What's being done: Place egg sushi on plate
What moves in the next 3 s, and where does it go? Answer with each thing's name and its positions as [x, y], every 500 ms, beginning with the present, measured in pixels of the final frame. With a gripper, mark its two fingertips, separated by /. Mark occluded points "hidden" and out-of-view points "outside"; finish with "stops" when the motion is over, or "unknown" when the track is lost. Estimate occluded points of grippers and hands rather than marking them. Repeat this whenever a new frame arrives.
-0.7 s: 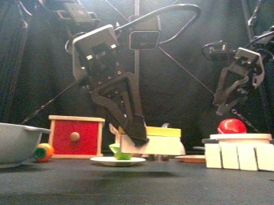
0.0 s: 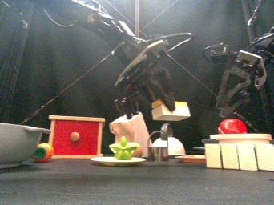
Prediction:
egg sushi: [171, 110] [182, 131] [190, 138] [190, 141] [191, 140] stops
left gripper: [172, 111]/[158, 111] [186, 129]/[169, 134] [196, 137]/[179, 142] [196, 140]/[179, 145] [198, 138]/[181, 145] stops
right gripper: [217, 108]/[221, 117] [224, 109]/[229, 118] [226, 107]/[231, 117] stops

